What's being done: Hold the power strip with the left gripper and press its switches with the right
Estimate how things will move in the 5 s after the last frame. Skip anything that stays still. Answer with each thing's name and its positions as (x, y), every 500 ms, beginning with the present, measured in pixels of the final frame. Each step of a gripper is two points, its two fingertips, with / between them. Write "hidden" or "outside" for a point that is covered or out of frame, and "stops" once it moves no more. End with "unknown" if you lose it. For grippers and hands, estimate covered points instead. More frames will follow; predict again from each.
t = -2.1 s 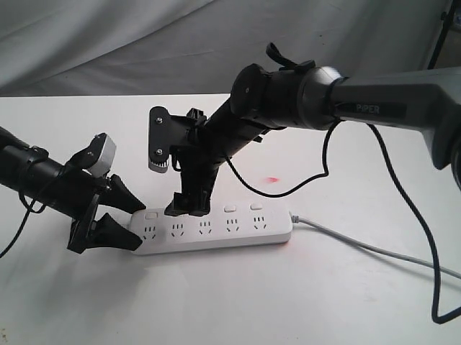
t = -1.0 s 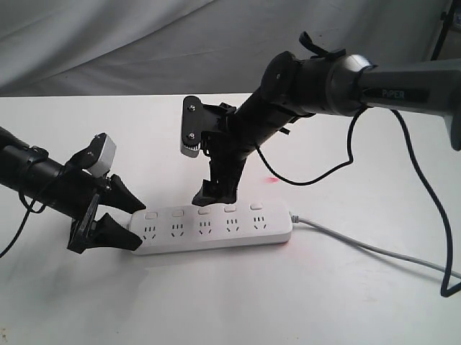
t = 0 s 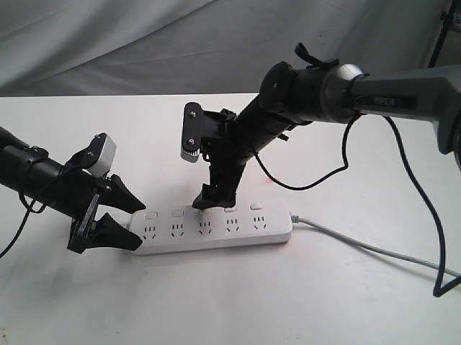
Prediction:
right gripper: (194, 207)/(194, 204) (195, 210)/(196, 207) (199, 208)/(200, 205) (199, 208)/(200, 205) (197, 206)/(198, 203) (199, 202)/(200, 199) (209, 201)/(210, 198) (219, 200)/(220, 197) (224, 200)/(225, 197) stops

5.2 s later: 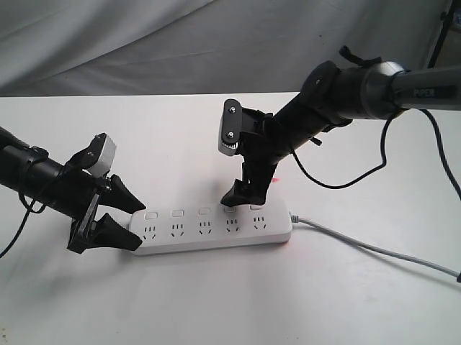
right gripper: (223, 203)/(223, 201) (218, 209)/(219, 206) (218, 201)/(218, 198) (233, 198)/(234, 195) (245, 196)/(246, 193) (247, 197)/(248, 194) (248, 200)/(249, 197) (249, 202)/(250, 199) (250, 204)/(251, 201) (249, 205)/(249, 202) (237, 170)/(238, 166)

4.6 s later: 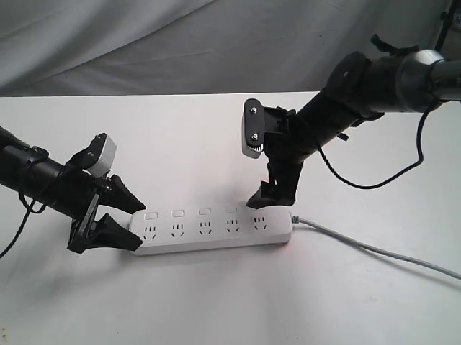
right gripper: (249, 206)/(249, 203) (236, 165)/(237, 160) (232, 122)/(234, 113) (228, 80)/(231, 66) (223, 84)/(224, 71) (220, 90)/(220, 77) outside outside outside outside outside

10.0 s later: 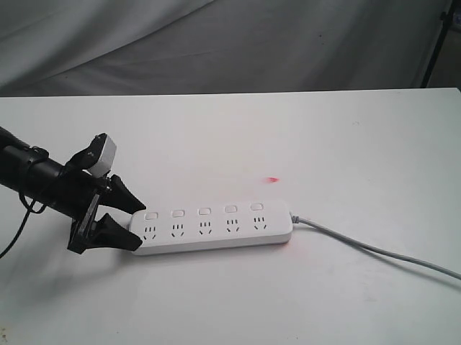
left gripper: (139, 245)/(144, 209) (139, 245)/(144, 209) (138, 253)/(144, 210) (133, 236)/(138, 199) (124, 180)/(126, 169) (110, 142)/(112, 134) (109, 140)/(111, 132) (107, 135)/(108, 128) (61, 73)/(62, 63) outside outside

